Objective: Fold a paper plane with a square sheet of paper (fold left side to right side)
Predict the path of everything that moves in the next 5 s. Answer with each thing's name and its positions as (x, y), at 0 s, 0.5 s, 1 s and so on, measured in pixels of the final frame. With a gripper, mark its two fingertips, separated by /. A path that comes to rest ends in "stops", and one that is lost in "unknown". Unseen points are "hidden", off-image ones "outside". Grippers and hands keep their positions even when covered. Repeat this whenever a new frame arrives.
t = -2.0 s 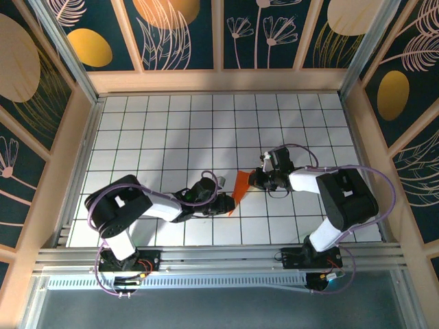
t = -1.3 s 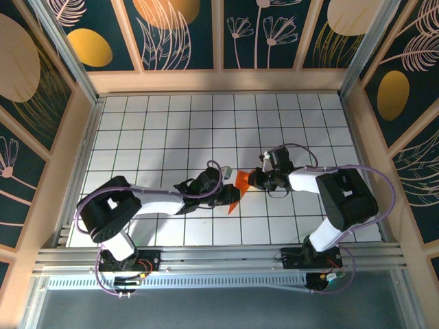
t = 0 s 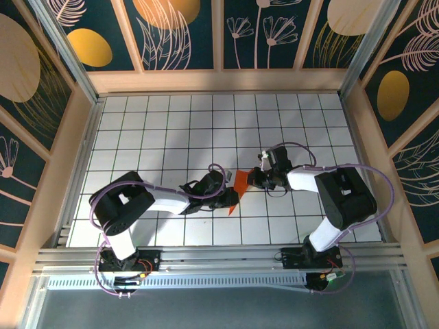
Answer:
robot's right gripper: (248, 180)/(248, 180) (248, 180)/(248, 180) (247, 180)/(248, 180) (248, 179)/(248, 179) (245, 186)/(246, 186) (241, 188)/(241, 188) (246, 183)/(246, 183) (253, 172)/(253, 172) (267, 157)/(267, 157) (243, 181)/(243, 181) (236, 187)/(236, 187)

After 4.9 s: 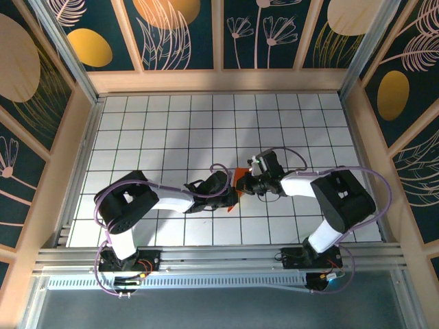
orange paper plane: (241, 183) (240, 184) (237, 184) (233, 184) stops
robot's left gripper: (237, 197)/(237, 197) (231, 195)/(232, 195) (231, 197)/(231, 197) (234, 201)/(234, 201) (224, 199)/(227, 198) (225, 204)/(228, 203) (227, 206)/(228, 205) (230, 207)/(230, 207) (225, 207)/(228, 207) (226, 199)/(227, 198) (233, 202)/(233, 202)

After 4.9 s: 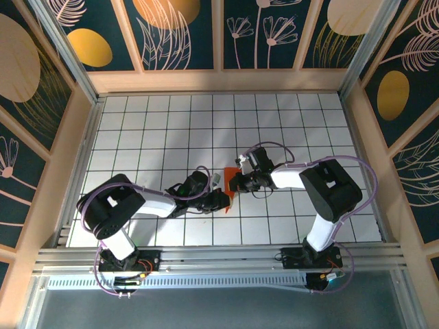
robot's left gripper: (232, 202)/(232, 202) (231, 204)/(231, 204) (232, 206)/(232, 206) (232, 206)/(233, 206) (233, 207)/(233, 207) (233, 207)/(233, 207) (234, 205)/(234, 205) (233, 206)/(234, 206) (233, 210)/(233, 210) stops
robot's right gripper: (230, 188)/(230, 188) (230, 188)/(230, 188) (229, 188)/(229, 188) (229, 187)/(229, 187) (232, 192)/(232, 192) (228, 196)/(228, 196) stops

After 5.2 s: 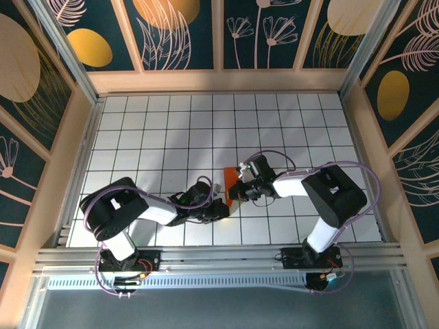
robot's left gripper: (231, 213)/(231, 213) (229, 204)/(229, 204) (230, 207)/(230, 207) (230, 208)/(230, 208) (230, 206)/(230, 206) (235, 199)/(235, 199) (234, 202)/(234, 202) (234, 209)/(234, 209) (231, 217)/(231, 217) (211, 189)/(213, 188) (189, 181)/(195, 179)
robot's right gripper: (228, 196)/(228, 196) (228, 196)/(228, 196) (228, 196)/(228, 196) (229, 190)/(229, 190) (230, 187)/(230, 187) (230, 187)/(230, 187) (230, 187)/(230, 187) (230, 187)/(230, 187) (230, 187)/(230, 187) (227, 164)/(238, 163) (226, 181)/(239, 179)

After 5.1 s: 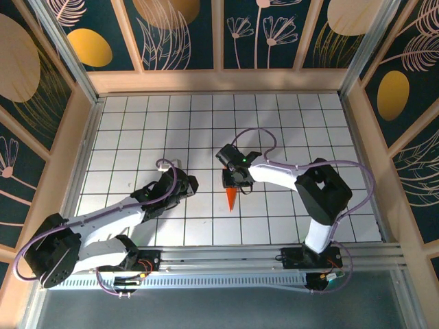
orange paper plane: (233, 182) (229, 172) (215, 169) (212, 182) (215, 182) (215, 182) (216, 182) (216, 182) (218, 175) (228, 151) (231, 148)
robot's left gripper: (189, 181)/(194, 179) (183, 178)/(190, 175) (172, 170)/(178, 166) (173, 173)/(178, 169) (172, 174)/(179, 169) (169, 175)/(177, 169) (169, 175)/(177, 169) (169, 175)/(177, 169) (168, 175)/(176, 169) (165, 177)/(176, 171) (165, 177)/(176, 171)
robot's right gripper: (228, 181)/(238, 179) (236, 171)/(237, 171) (217, 174)/(218, 174) (220, 178)/(220, 178) (222, 177)/(231, 176) (214, 186)/(224, 182) (214, 188)/(222, 185) (217, 189)/(220, 187) (217, 184)/(217, 184) (229, 155)/(229, 155) (231, 158)/(231, 158)

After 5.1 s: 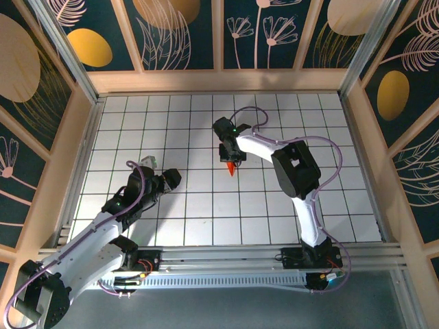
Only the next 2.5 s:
robot's left gripper: (165, 177)/(176, 171) (164, 179)/(176, 172) (163, 173)/(177, 166) (138, 163)/(157, 151) (107, 157)/(132, 145) (108, 160)/(134, 151)
robot's right gripper: (230, 158)/(232, 158) (226, 157)/(236, 157) (225, 145)/(239, 145) (261, 140)/(283, 141) (314, 150)/(339, 160) (304, 154)/(327, 160)

